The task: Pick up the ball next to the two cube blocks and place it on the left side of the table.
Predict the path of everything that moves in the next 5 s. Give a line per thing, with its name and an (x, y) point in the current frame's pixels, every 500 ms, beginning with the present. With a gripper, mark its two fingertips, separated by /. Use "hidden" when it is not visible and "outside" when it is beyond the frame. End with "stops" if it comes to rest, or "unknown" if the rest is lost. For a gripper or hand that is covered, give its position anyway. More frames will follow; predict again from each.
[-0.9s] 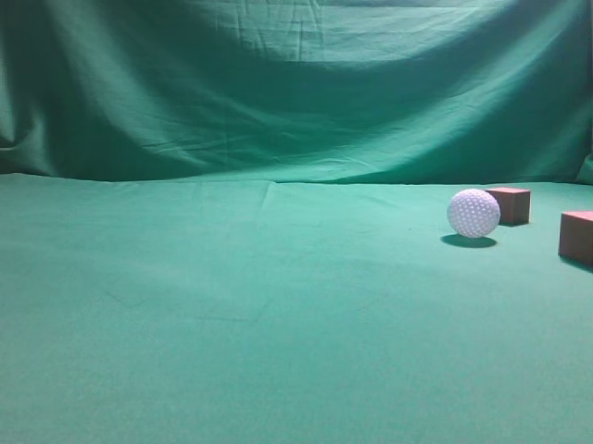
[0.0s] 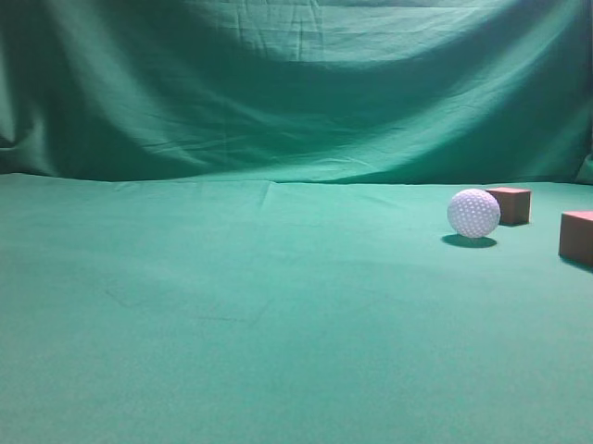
white golf ball: (473, 213) (473, 213) (473, 213) (473, 213) (473, 213) (474, 213) (445, 183) (338, 168) (196, 179) (60, 190) (53, 197)
robot's right gripper: outside outside outside outside (530, 95)/(546, 97) (445, 187)/(501, 188) (441, 221)/(468, 220) (240, 89)/(267, 95) (33, 147)/(66, 149) (25, 188)/(59, 188) (30, 141)/(87, 144)

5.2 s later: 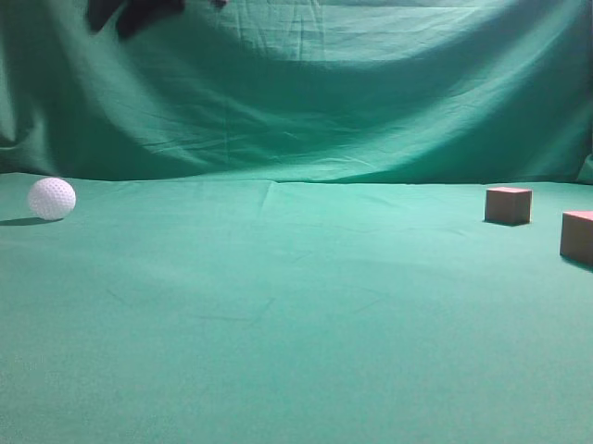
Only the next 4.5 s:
robot's right gripper: (67, 47)/(101, 54) outside outside outside stops

